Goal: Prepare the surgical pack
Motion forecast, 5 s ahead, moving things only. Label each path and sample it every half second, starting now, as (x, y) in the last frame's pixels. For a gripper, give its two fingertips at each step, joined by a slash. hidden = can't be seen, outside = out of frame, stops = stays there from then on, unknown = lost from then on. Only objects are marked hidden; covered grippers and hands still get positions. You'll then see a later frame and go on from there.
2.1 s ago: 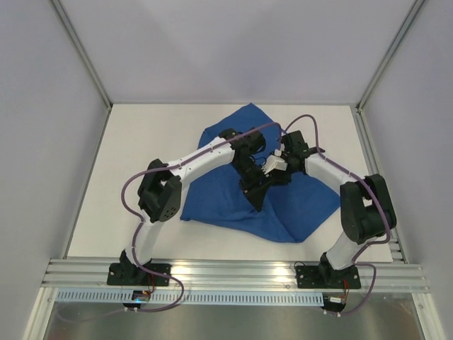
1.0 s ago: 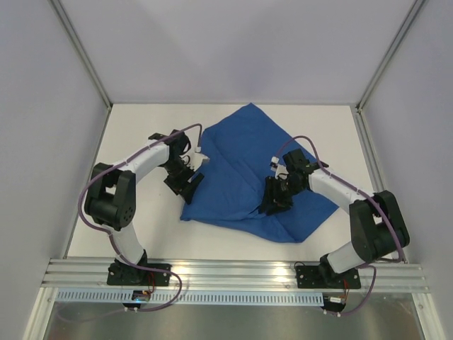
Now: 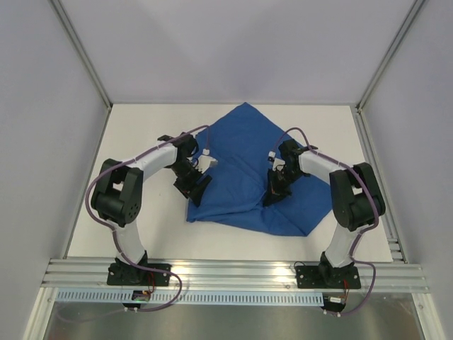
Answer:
blue surgical drape: (255, 175) (256, 176) (256, 176) (256, 176) (256, 176) (256, 176) (256, 176) (256, 176) (254, 175) (244, 174) (233, 175)
robot's left gripper: (189, 198)/(199, 206) (191, 200)/(201, 209) (191, 201)/(200, 209) (191, 200)/(200, 209) (191, 200)/(201, 209) (191, 200)/(200, 209) (191, 198)/(200, 207) (191, 196)/(201, 206) (191, 197)/(201, 206) (188, 191)/(196, 198) (182, 195)/(189, 198)
robot's right gripper: (265, 204)/(265, 205) (272, 209)/(273, 209) (266, 198)/(278, 201) (267, 199)/(268, 200) (272, 204)/(272, 204) (270, 211)/(276, 213) (325, 181)/(338, 195) (334, 187)/(338, 193) (332, 181)/(332, 181) (287, 167)/(287, 167) (248, 157)/(248, 157)

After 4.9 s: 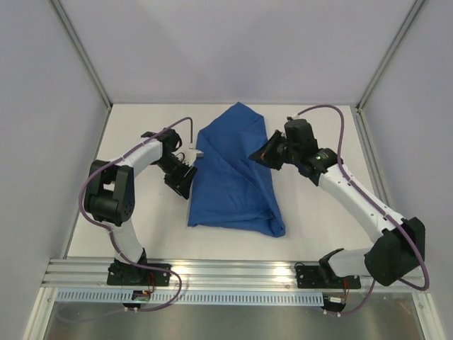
blue surgical drape: (234, 175) (231, 172) (229, 169) (227, 168) (227, 168) (227, 168) (227, 168) (225, 166) stops
robot's left gripper: (182, 194)/(189, 198) (190, 196)/(195, 198) (189, 188)/(198, 192) (178, 173)/(192, 178) (182, 170)/(195, 172) (188, 172)/(194, 172) (191, 166)/(191, 166) (189, 159)/(189, 159) (186, 169)/(186, 169) stops
robot's right gripper: (251, 157)/(251, 157) (227, 153)/(227, 153) (211, 164)/(211, 164) (196, 152)/(201, 157) (243, 143)/(251, 149) (257, 186)/(267, 191) (258, 187)/(268, 190) (245, 189)/(247, 189) (247, 139)/(257, 141) (252, 131)/(261, 135) (251, 132)/(251, 132)

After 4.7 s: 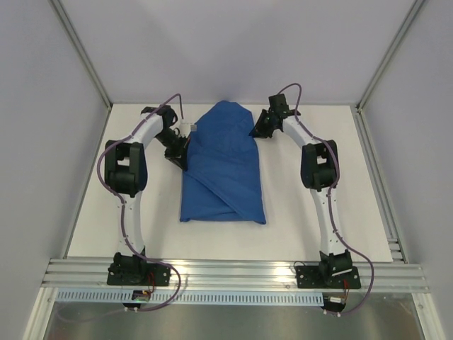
blue surgical drape: (223, 166) (222, 165) (221, 163) (220, 162) (220, 162) (220, 162) (220, 162) (220, 163) (220, 174) (220, 187) (220, 187)
robot's left gripper: (186, 169)/(186, 169) (185, 168)/(185, 168) (182, 165)/(185, 165) (182, 146)/(184, 147) (200, 162)/(201, 163) (197, 158)/(199, 159) (169, 139)/(182, 140) (178, 156)/(188, 156) (185, 168)/(185, 168) (181, 162)/(184, 162) (182, 156)/(188, 156)
robot's right gripper: (251, 135)/(253, 136) (253, 131)/(253, 131) (261, 122)/(267, 128) (246, 129)/(246, 129) (243, 152)/(243, 152) (245, 142)/(245, 142) (253, 131)/(260, 136) (251, 146)/(254, 148) (254, 158)/(254, 159) (252, 154)/(258, 158) (248, 138)/(252, 142)

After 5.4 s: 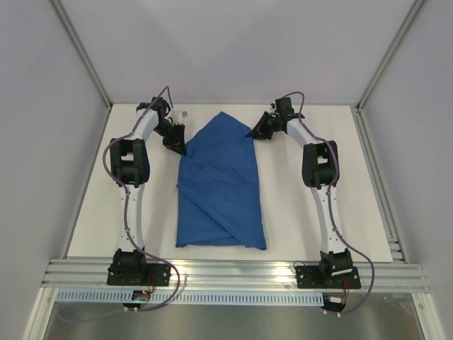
blue surgical drape: (220, 187) (220, 182) (222, 166) (222, 163) (223, 184) (223, 197) stops
robot's left gripper: (185, 154)/(187, 154) (187, 146)/(187, 146) (188, 132)/(188, 132) (184, 134)/(184, 134) (182, 158)/(182, 158) (176, 181)/(181, 185) (196, 166)/(203, 173) (213, 182)/(213, 182) (210, 185)/(210, 185) stops
robot's right gripper: (248, 136)/(249, 137) (249, 130)/(249, 130) (252, 113)/(252, 113) (256, 111)/(256, 111) (260, 156)/(260, 156) (261, 198)/(261, 198) (261, 200)/(261, 200) (261, 182)/(271, 185) (243, 162)/(252, 163) (231, 163)/(240, 164) (229, 164)/(237, 164)

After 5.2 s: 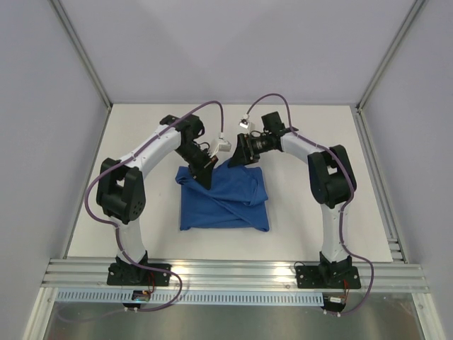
blue surgical drape: (224, 196) (223, 197) (223, 199) (222, 200) (223, 202) (225, 202) (227, 203) (229, 203) (223, 183) (220, 177) (220, 176)
robot's left gripper: (210, 188)/(210, 188) (210, 190)/(210, 190) (206, 187)/(210, 194) (183, 182)/(192, 190) (176, 184)/(188, 191) (169, 182)/(182, 190) (174, 195)/(187, 201) (184, 203)/(184, 203) (181, 181)/(181, 181) (170, 154)/(181, 163) (188, 179)/(193, 202)
robot's right gripper: (229, 166)/(235, 166) (233, 170)/(234, 169) (237, 186)/(237, 186) (237, 226)/(237, 226) (241, 238)/(248, 231) (248, 191)/(262, 186) (252, 187)/(260, 187) (254, 189)/(257, 190) (250, 171)/(253, 173) (257, 158)/(271, 162) (246, 201)/(247, 201)

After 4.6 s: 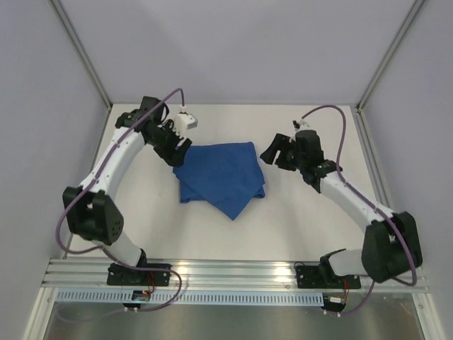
blue surgical drape: (220, 176) (220, 176) (219, 176) (219, 175) (219, 175) (219, 175) (218, 173) (217, 171) (217, 169) stops
robot's left gripper: (173, 153)/(183, 165) (191, 181)/(195, 204) (196, 182)/(198, 196) (197, 187)/(199, 196) (198, 190)/(198, 190) (199, 189)/(200, 192) (199, 188)/(199, 188) (200, 186)/(200, 186) (201, 183)/(201, 183) (199, 181)/(202, 191) (214, 169)/(220, 186)
robot's right gripper: (261, 156)/(275, 160) (241, 205)/(242, 205) (227, 203)/(227, 203) (224, 200)/(224, 200) (222, 198)/(222, 198) (222, 197)/(222, 197) (218, 195)/(218, 195) (214, 184)/(214, 184) (215, 175)/(215, 176) (221, 172)/(222, 172) (225, 171)/(225, 171)

